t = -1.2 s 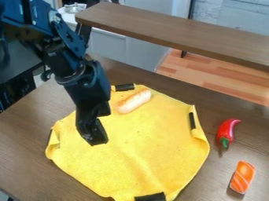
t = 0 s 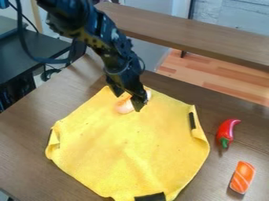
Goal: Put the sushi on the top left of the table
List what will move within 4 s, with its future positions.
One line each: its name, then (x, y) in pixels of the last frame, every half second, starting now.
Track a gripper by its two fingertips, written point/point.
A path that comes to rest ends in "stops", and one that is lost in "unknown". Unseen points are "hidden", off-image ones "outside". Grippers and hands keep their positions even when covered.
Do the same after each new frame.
white and orange sushi piece: (133, 102) (133, 102) (134, 102) (135, 103) (125, 99) (102, 90) (88, 91) (77, 91) (76, 91)
black robot gripper: (118, 96)/(138, 111) (124, 97)/(144, 111) (126, 98)/(142, 110) (127, 100)/(140, 110) (117, 97)/(129, 105) (93, 88)/(107, 95) (79, 89)/(93, 96) (67, 91)/(83, 97) (66, 91)/(84, 97)

